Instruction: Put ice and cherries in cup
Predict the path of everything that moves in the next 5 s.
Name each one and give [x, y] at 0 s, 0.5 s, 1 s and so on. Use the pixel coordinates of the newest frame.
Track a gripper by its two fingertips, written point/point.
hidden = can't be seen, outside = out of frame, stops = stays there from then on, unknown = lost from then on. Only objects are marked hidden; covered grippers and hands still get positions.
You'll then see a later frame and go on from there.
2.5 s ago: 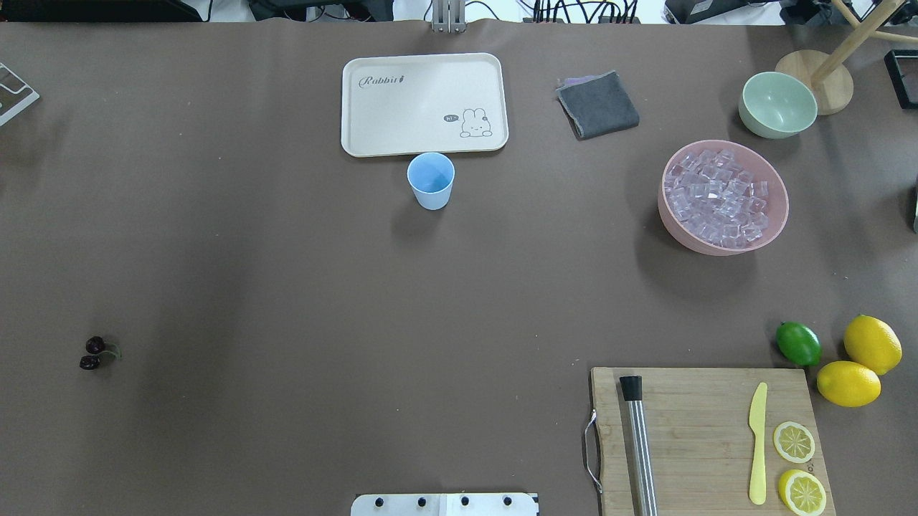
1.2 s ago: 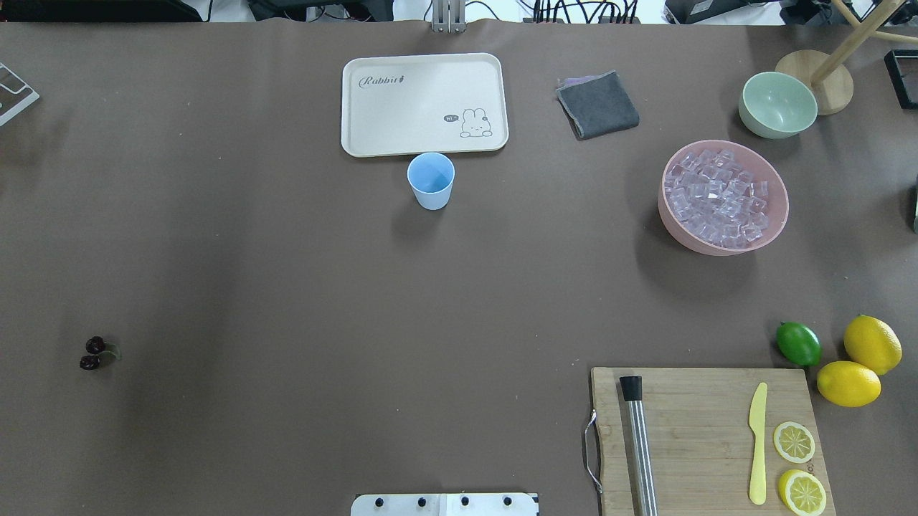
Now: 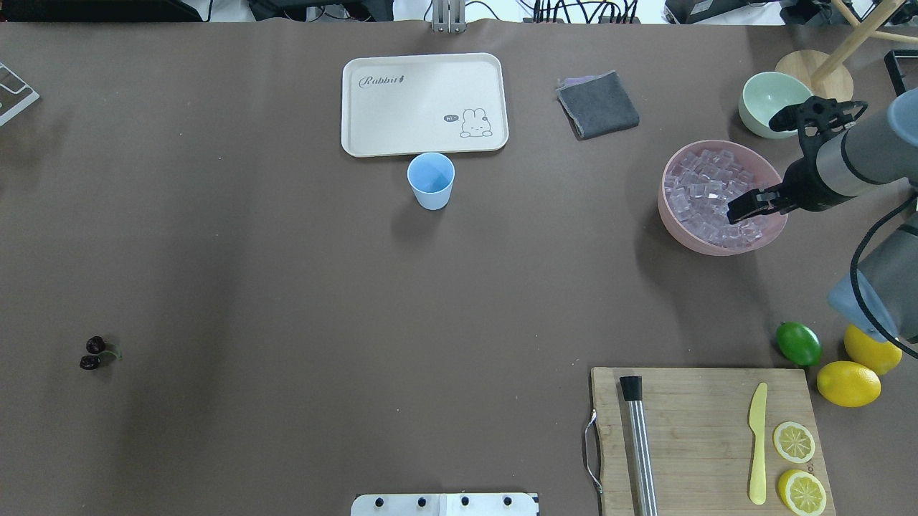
clear ice cube: [750, 231] [750, 231] [750, 234] [749, 229] [734, 202] [648, 158] [536, 152] [465, 165] [434, 176] [432, 185] [429, 185]
robot's right gripper: [730, 218]/[778, 208] [719, 230]/[759, 220] [722, 233]/[743, 228] [726, 230]/[740, 226] [714, 198]/[729, 195] [626, 153]/[644, 154] [519, 147]/[536, 151] [443, 153]/[458, 160] [430, 165]/[445, 171] [424, 167]/[446, 176] [443, 171]/[497, 184]

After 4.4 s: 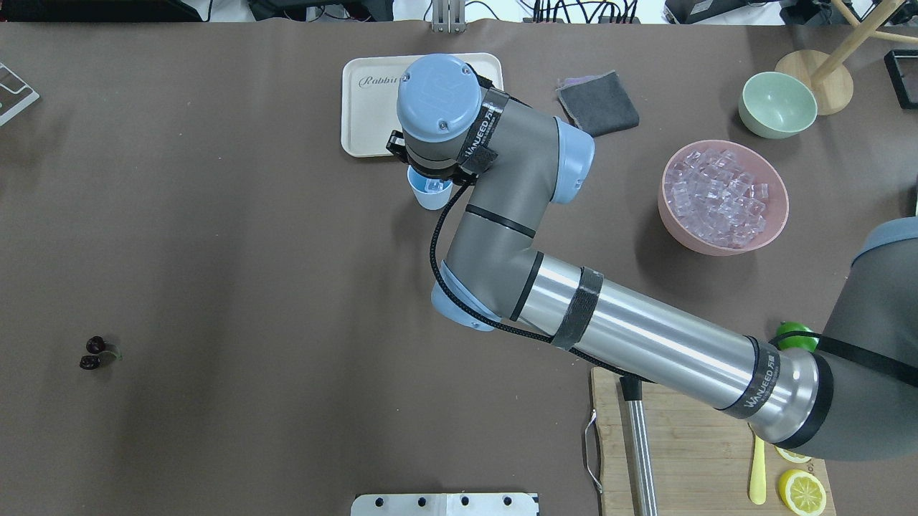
clear ice cube: [699, 189] [699, 189] [699, 189] [699, 189] [699, 189] [699, 189] [699, 189] [698, 189] [697, 190] [696, 190] [676, 186]
robot's right gripper: [426, 167]/[444, 175] [430, 170]/[478, 184] [516, 172]/[571, 177] [645, 181]/[699, 174] [664, 184]/[717, 171] [684, 180]/[734, 172] [689, 180]/[723, 174] [678, 190]/[707, 185] [668, 201]/[698, 195] [677, 201]/[690, 199] [675, 185]/[688, 182]

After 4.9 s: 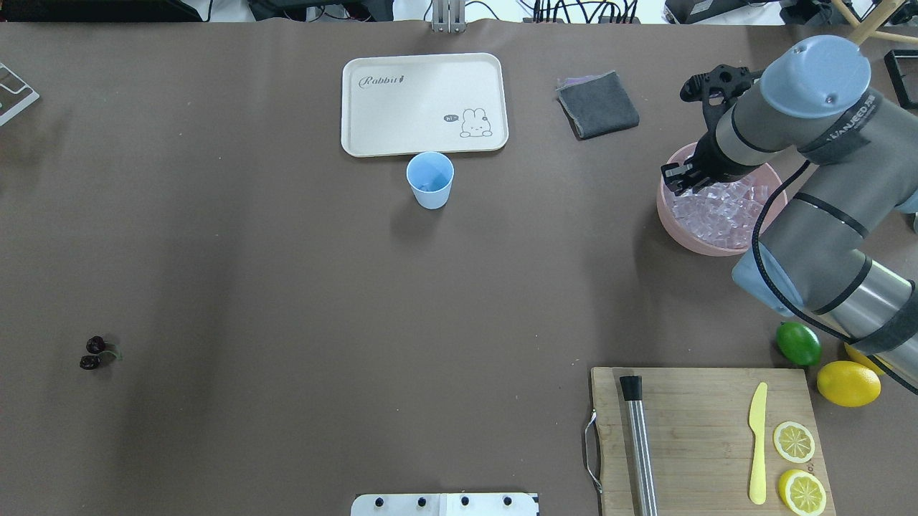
clear ice cube: [696, 191] [588, 165] [487, 143] [469, 156] [450, 170] [433, 182] stops
clear ice cube: [733, 209] [733, 209] [733, 209] [733, 209] [733, 209] [733, 209] [733, 209] [733, 209] [733, 209] [734, 210] [669, 192]
robot's right gripper: [676, 189]/[689, 187] [612, 164]/[626, 163] [478, 144]/[491, 147] [428, 153]/[440, 159] [415, 160]/[439, 171] [466, 166]/[517, 176] [622, 189]/[674, 188] [693, 205]/[745, 204] [711, 208]/[755, 208] [719, 209]/[747, 210] [716, 204]/[735, 204]

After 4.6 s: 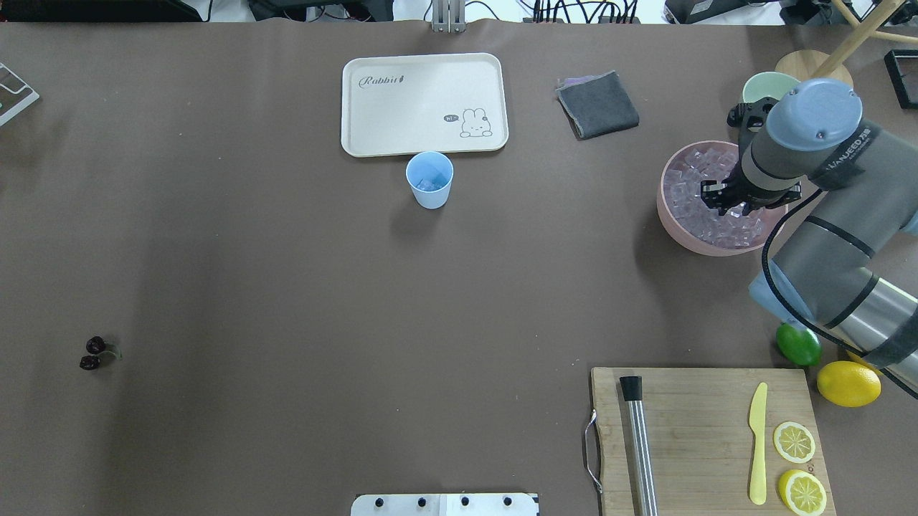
clear ice cube: [736, 211] [644, 185] [552, 159] hidden hidden hidden [425, 182] stops
robot's left gripper: outside outside outside outside outside outside outside outside [53, 262]/[103, 261] [54, 320]/[102, 322] [70, 331]/[117, 335]
robot's right gripper: [722, 209]/[743, 209] [714, 196]/[735, 197] [623, 158]/[644, 161] [463, 145]/[481, 152] [425, 143]/[442, 151] [417, 158]/[442, 168] [457, 169]/[512, 183] [647, 164]/[711, 166] [833, 150]/[899, 139] outside outside

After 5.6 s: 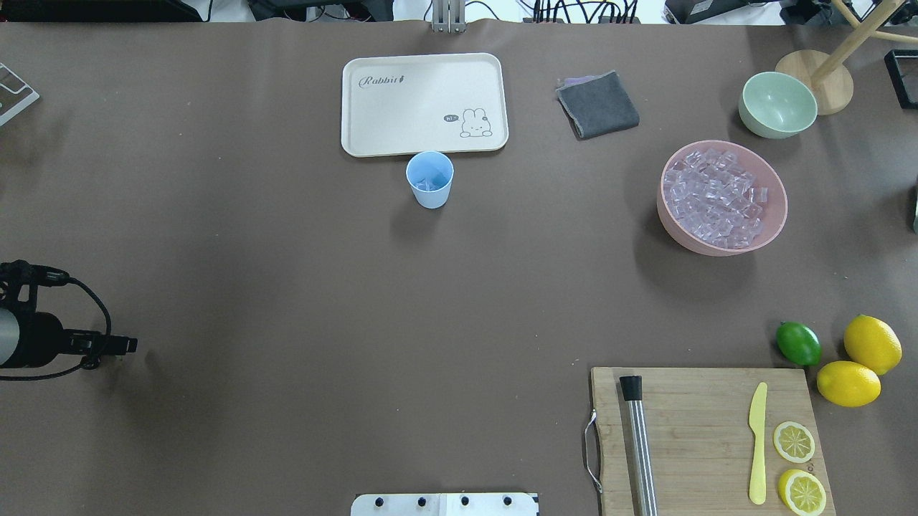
pair of dark cherries: [95, 353] [95, 353] [87, 353] [125, 308] [247, 199] [357, 138] [407, 128] [414, 132] [424, 136] [429, 166] [430, 175]
robot's left gripper: [92, 340]/[134, 346] [108, 341]/[123, 344] [96, 344]/[108, 348] [130, 291]/[142, 293] [240, 176]/[254, 176] [365, 112]/[381, 110] [406, 116]/[421, 113] [407, 116]/[422, 114] [419, 120]/[433, 118] [420, 127]/[446, 123] [357, 139]/[413, 131]

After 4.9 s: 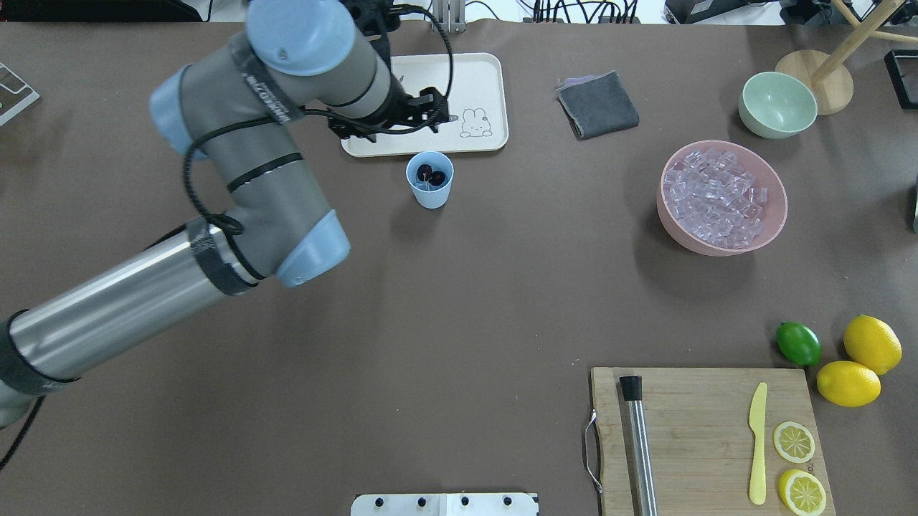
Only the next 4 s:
robot's left gripper: [379, 135]/[432, 128] [208, 129]/[267, 126] outside/[27, 123] outside outside outside outside outside outside

